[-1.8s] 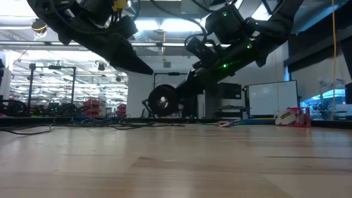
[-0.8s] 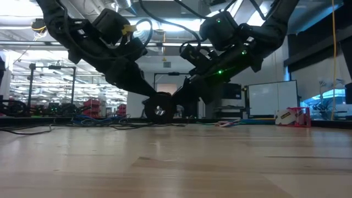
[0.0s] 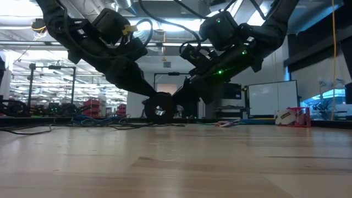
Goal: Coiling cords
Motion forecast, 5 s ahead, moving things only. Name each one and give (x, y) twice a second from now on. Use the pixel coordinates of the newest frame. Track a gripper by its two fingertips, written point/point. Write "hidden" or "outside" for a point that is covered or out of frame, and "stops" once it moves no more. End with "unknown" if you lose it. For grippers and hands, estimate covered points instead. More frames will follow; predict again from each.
black plastic spool: (160, 108) (160, 108) (168, 99) (179, 107) (190, 118) (192, 122) (190, 120) (189, 114) (187, 114) (179, 113) (180, 114)
thin black cord: (133, 125) (133, 125) (134, 125) (140, 126) (148, 126) stops
robot's left gripper: (158, 97)/(158, 97) (158, 96)/(158, 96) (161, 93)/(161, 93) (163, 86)/(163, 86) (160, 91)/(160, 91) (167, 99)/(167, 99) (172, 122)/(174, 122) (185, 108)/(187, 108) (185, 101)/(187, 101) (173, 100)/(174, 100) (176, 97)/(177, 96)
robot's right gripper: (168, 103)/(168, 103) (168, 103)/(168, 102) (172, 96)/(172, 95) (184, 78)/(184, 78) (202, 90)/(200, 87) (212, 110)/(211, 106) (202, 119)/(201, 116) (205, 127)/(203, 123) (193, 128)/(192, 124) (195, 128)/(195, 124) (197, 121)/(196, 116)

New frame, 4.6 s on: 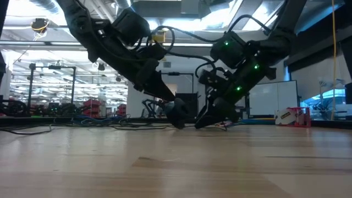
black plastic spool: (178, 113) (180, 114) (181, 115) (183, 115) (183, 115) (182, 115) (181, 115) (180, 113) (179, 107) (178, 51) (173, 30)
thin black cord: (149, 126) (149, 126) (149, 126) (149, 126) (149, 126) (148, 126) (148, 126) (147, 126) (145, 125) (146, 118) (146, 115)
robot's left gripper: (172, 100)/(174, 100) (176, 96)/(178, 95) (172, 93)/(173, 91) (173, 108)/(175, 107) (171, 108)/(173, 108) (169, 107)/(171, 108) (165, 93)/(166, 94) (161, 98)/(162, 98) (161, 96)/(162, 97) (161, 64)/(162, 63) (163, 41)/(166, 40)
robot's right gripper: (196, 127)/(196, 123) (195, 119)/(195, 115) (195, 120)/(194, 116) (194, 120)/(194, 116) (196, 122)/(196, 118) (201, 103)/(202, 100) (184, 92)/(185, 91) (179, 106)/(179, 106) (178, 104)/(178, 104) (181, 39)/(181, 39) (175, 10)/(175, 10)

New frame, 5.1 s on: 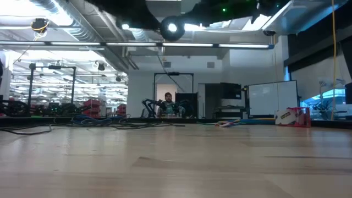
black plastic spool: (172, 29) (173, 27) (172, 24) (174, 29) (175, 30) (174, 29) (175, 30) (174, 33) (170, 37) (168, 38) (166, 36)
robot's left gripper: (159, 30)/(162, 29) (152, 57)/(155, 57) (157, 62)/(159, 61) (157, 62)/(162, 60) (161, 62)/(166, 58) (170, 72)/(175, 67) (174, 70)/(174, 70) (158, 45)/(158, 45) (155, 12)/(155, 12) (179, 21)/(179, 21) (181, 26)/(181, 26)
robot's right gripper: (175, 17)/(175, 17) (174, 16)/(175, 16) (174, 16)/(175, 16) (176, 20)/(176, 20) (177, 21)/(177, 21) (177, 20)/(177, 20) (177, 21)/(177, 21) (177, 25)/(177, 25) (171, 30)/(171, 30) (170, 29)/(170, 29) (169, 28)/(169, 28)

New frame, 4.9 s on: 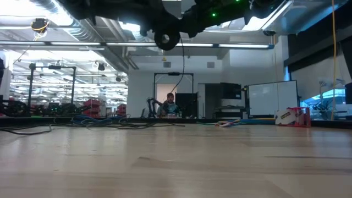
black plastic spool: (167, 37) (165, 32) (164, 26) (163, 23) (162, 21) (163, 23) (163, 22) (166, 33) (165, 35) (164, 31) (164, 29)
thin black cord: (146, 109) (146, 108) (146, 108) (145, 107) (144, 107) (143, 107) (139, 107) stops
robot's left gripper: (182, 24)/(183, 24) (182, 35)/(183, 35) (183, 30)/(183, 30) (182, 38)/(183, 38) (178, 59)/(178, 59) (171, 68)/(171, 68) (155, 65)/(156, 65) (151, 49)/(151, 49) (155, 32)/(155, 32) (159, 17)/(159, 17) (162, 17)/(162, 17)
robot's right gripper: (169, 28)/(169, 28) (168, 19)/(168, 19) (167, 18)/(168, 18) (166, 12)/(166, 12) (166, 13)/(166, 13) (166, 14)/(166, 14) (168, 12)/(168, 12) (170, 24)/(170, 24) (172, 30)/(172, 30) (172, 34)/(172, 33) (172, 34)/(172, 34)

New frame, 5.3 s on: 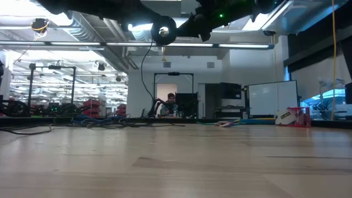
black plastic spool: (163, 30) (163, 30) (163, 29) (163, 27) (164, 26) (165, 25) (166, 24) (166, 25) (165, 25) (165, 21) (165, 21)
thin black cord: (137, 105) (137, 105) (135, 104) (132, 102) (141, 102) (150, 103) (150, 103) (150, 103) (148, 103) (144, 101) (139, 100)
robot's left gripper: (162, 18)/(162, 18) (162, 15)/(162, 15) (160, 18)/(162, 16) (157, 16)/(160, 12) (154, 14)/(156, 10) (135, 22)/(136, 17) (152, 58)/(154, 55) (176, 63)/(180, 61) (179, 68)/(179, 68) (162, 64)/(163, 64) (143, 42)/(143, 42)
robot's right gripper: (172, 35)/(172, 35) (171, 34)/(172, 34) (172, 34)/(172, 34) (171, 32)/(171, 32) (171, 30)/(171, 30) (173, 29)/(173, 29) (174, 29)/(174, 28) (174, 29)/(174, 29) (174, 29)/(174, 29) (172, 21)/(172, 21) (173, 21)/(174, 21)

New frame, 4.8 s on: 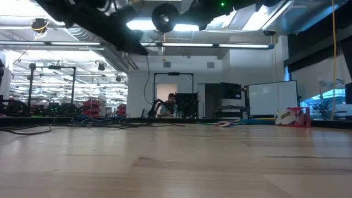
black plastic spool: (165, 18) (164, 26) (165, 34) (167, 37) (166, 35) (165, 36) (163, 32) (159, 27) (163, 31) (166, 41) (163, 39)
thin black cord: (140, 100) (139, 99) (139, 98) (152, 100) (153, 100) (153, 100) (153, 99) (150, 97) (145, 97) stops
robot's left gripper: (148, 54)/(148, 54) (142, 26)/(142, 26) (153, 18)/(153, 18) (151, 38)/(152, 38) (170, 71)/(175, 70) (178, 74)/(183, 74) (181, 73)/(181, 73) (172, 76)/(172, 76) (154, 52)/(154, 52) (146, 35)/(146, 35) (161, 22)/(161, 22)
robot's right gripper: (174, 21)/(174, 21) (174, 30)/(174, 30) (174, 37)/(174, 37) (175, 39)/(176, 39) (175, 36)/(175, 36) (175, 38)/(175, 37) (173, 35)/(173, 35) (167, 30)/(167, 30) (171, 34)/(171, 34) (175, 42)/(175, 42) (171, 45)/(171, 45)

